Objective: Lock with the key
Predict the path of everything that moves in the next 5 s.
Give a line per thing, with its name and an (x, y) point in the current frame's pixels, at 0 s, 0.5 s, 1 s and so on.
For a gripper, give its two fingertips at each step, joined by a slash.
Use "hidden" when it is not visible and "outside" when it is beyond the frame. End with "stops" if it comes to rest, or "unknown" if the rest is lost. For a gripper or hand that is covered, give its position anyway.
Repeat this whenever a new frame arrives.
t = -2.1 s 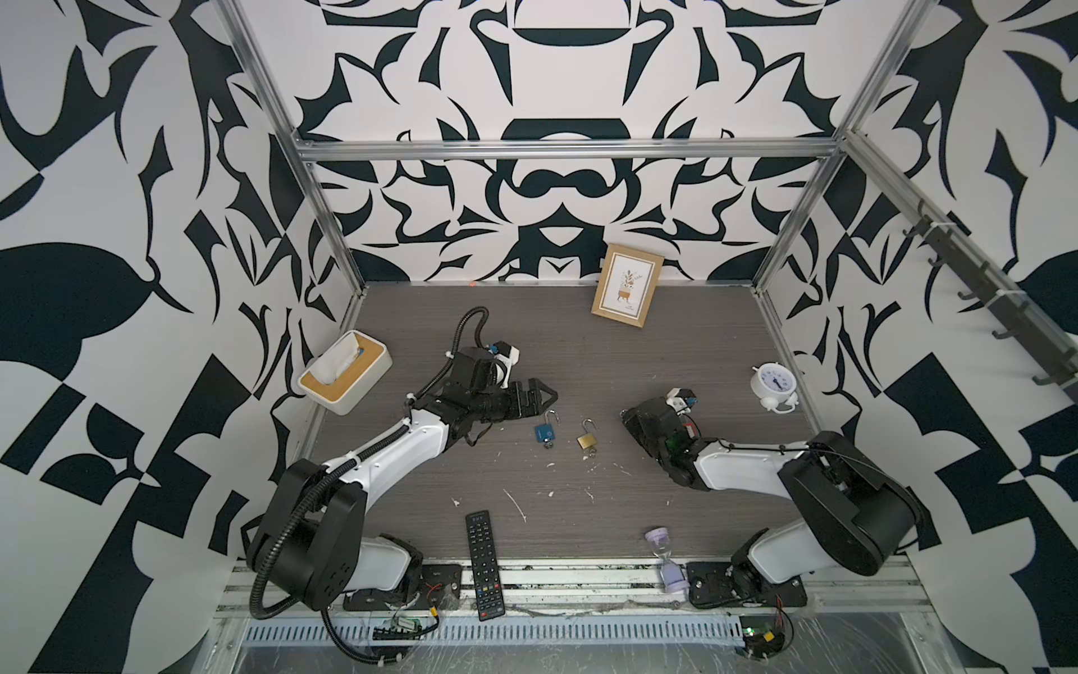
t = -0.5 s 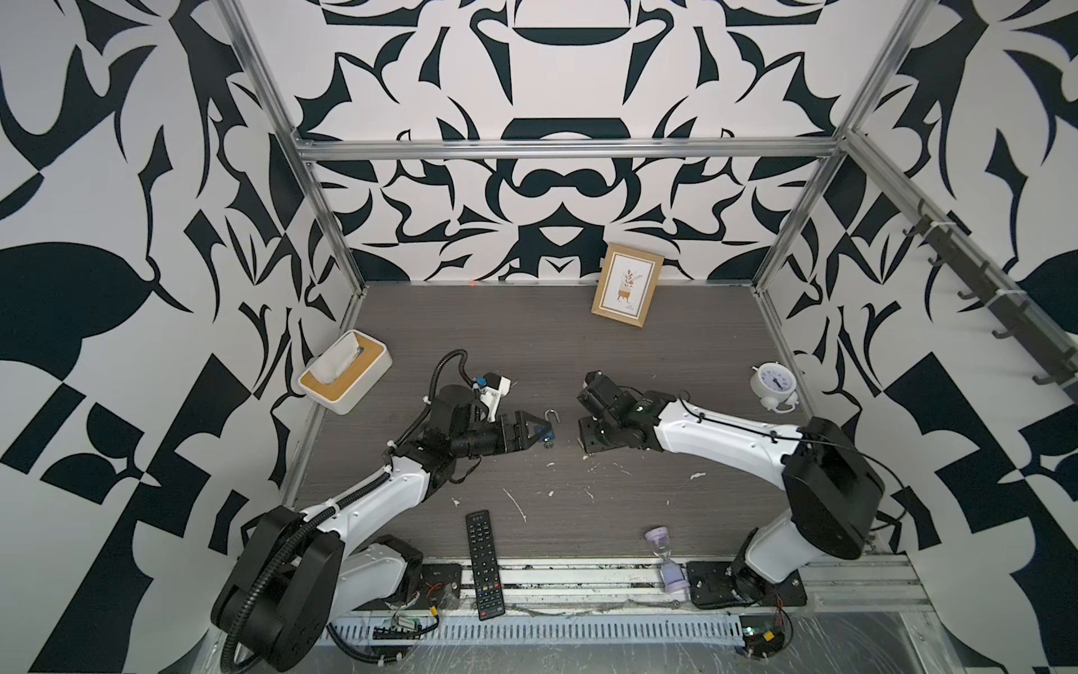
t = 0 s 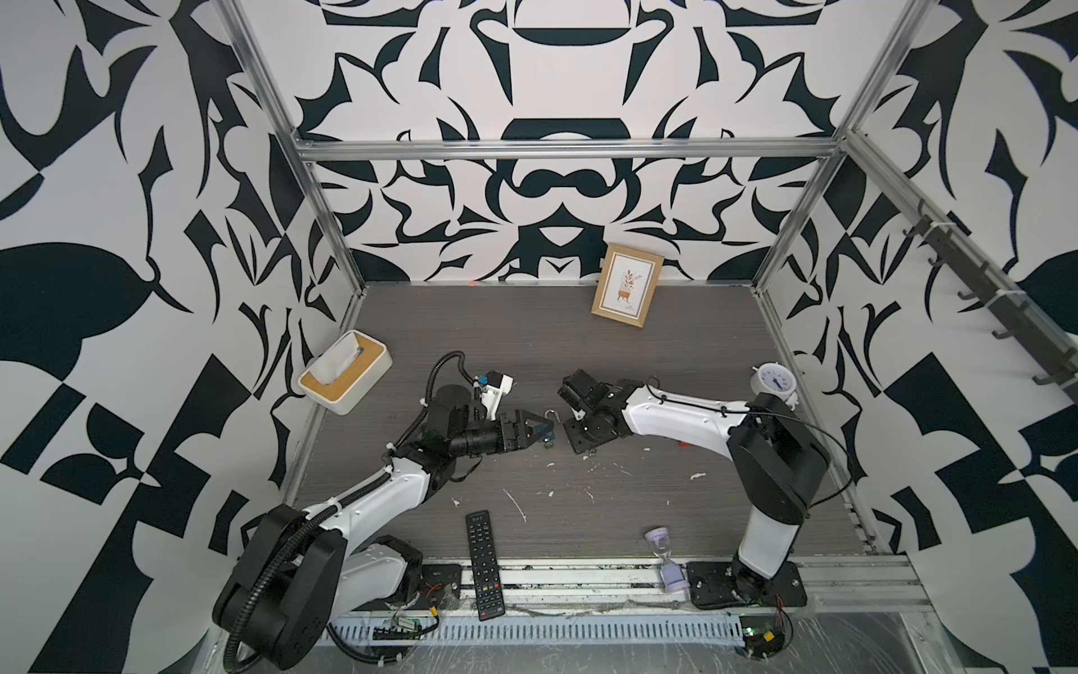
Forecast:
robot's left gripper: (533, 430)/(552, 424) (533, 430)/(552, 425) (532, 434)/(551, 427) (532, 435)/(551, 428) (534, 440)/(551, 431) (541, 436)/(552, 431) (551, 444)/(557, 441) (556, 448)/(560, 445) (562, 445)/(564, 443) (561, 420)/(563, 419) (558, 389)/(558, 387)
robot's right gripper: (573, 442)/(592, 434) (576, 443)/(594, 434) (578, 448)/(594, 441) (580, 447)/(592, 442) (577, 442)/(587, 434) (567, 450)/(576, 440) (555, 450)/(564, 439) (555, 455)/(563, 443) (555, 452)/(563, 440) (577, 400)/(593, 394) (568, 391)/(572, 394)

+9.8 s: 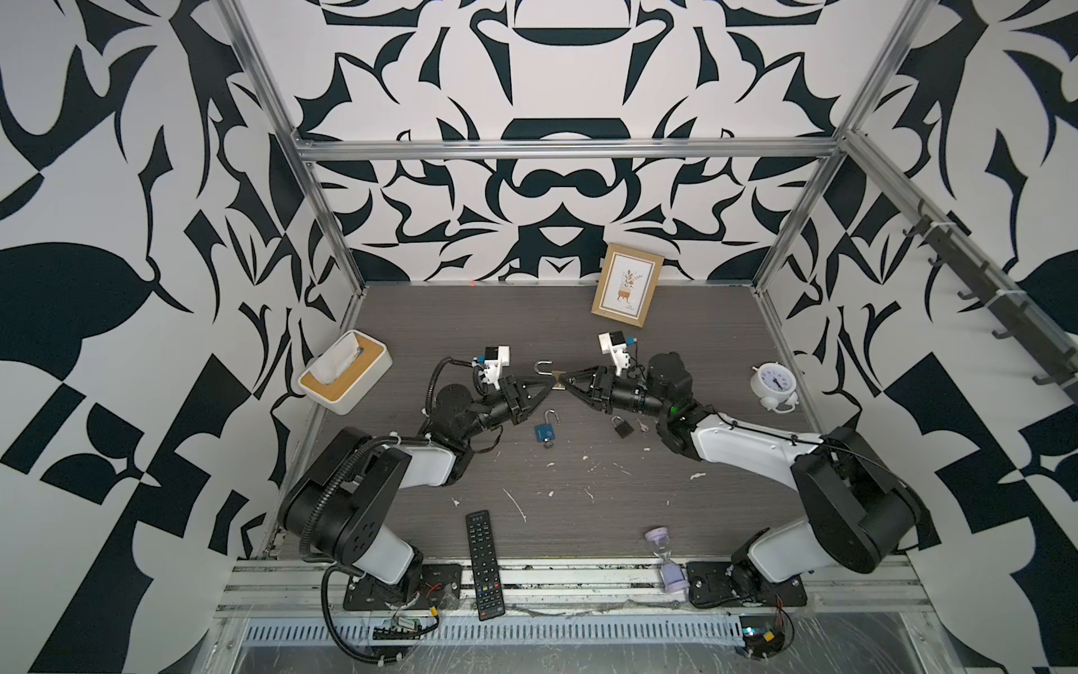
robot's left gripper: (554, 382)/(555, 380) (555, 382)/(555, 380) (544, 382)/(545, 372) (506, 349)/(520, 347) (526, 357)/(537, 356) (551, 364)/(557, 363) (555, 374)/(557, 371) (554, 377)/(555, 375) stops

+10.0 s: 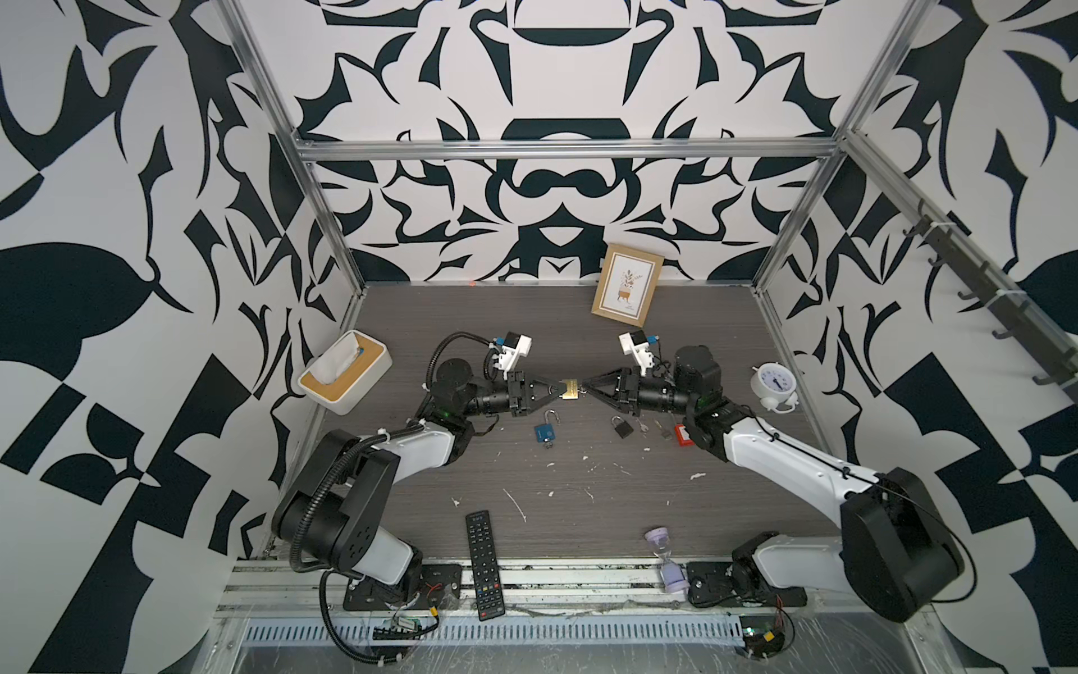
small silver key: (583, 389) (583, 389) (583, 389) (590, 390) (598, 390) (606, 392) (604, 410) (601, 426) hidden hidden hidden
robot's right gripper: (583, 384)/(585, 387) (581, 384)/(581, 386) (581, 385)/(581, 386) (588, 388)/(588, 389) (599, 387)/(599, 387) (612, 392)/(612, 392) (611, 410)/(611, 410) (610, 422)/(610, 422) (609, 420)/(609, 420) (601, 415)/(602, 417) (604, 412)/(611, 421)

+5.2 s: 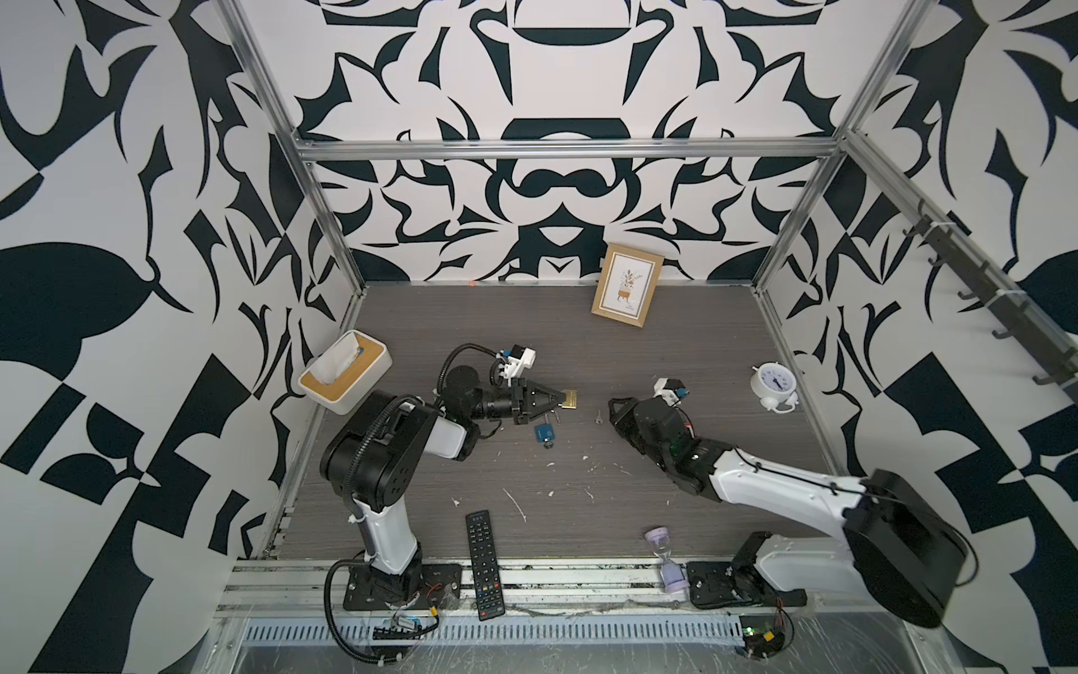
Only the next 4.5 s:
brass padlock: (566, 399) (566, 405) (568, 406) (568, 406) (576, 406) (593, 405) (589, 410) (586, 416) stops
robot's left gripper: (563, 398)/(564, 397) (566, 405)/(566, 404) (568, 405)/(568, 404) (569, 406)/(569, 404) (569, 406)/(569, 400) (512, 371)/(536, 359) (497, 395)/(525, 384) (498, 404)/(526, 394) (499, 410)/(526, 400) (500, 413)/(527, 403)
robot's right gripper: (612, 402)/(621, 412) (594, 395)/(601, 401) (580, 400)/(584, 404) (574, 402)/(576, 404) (573, 400)/(574, 402) (599, 399)/(601, 401) (592, 393)/(594, 396) (589, 408)/(591, 410) (587, 412)/(589, 415) (585, 417)/(590, 422)

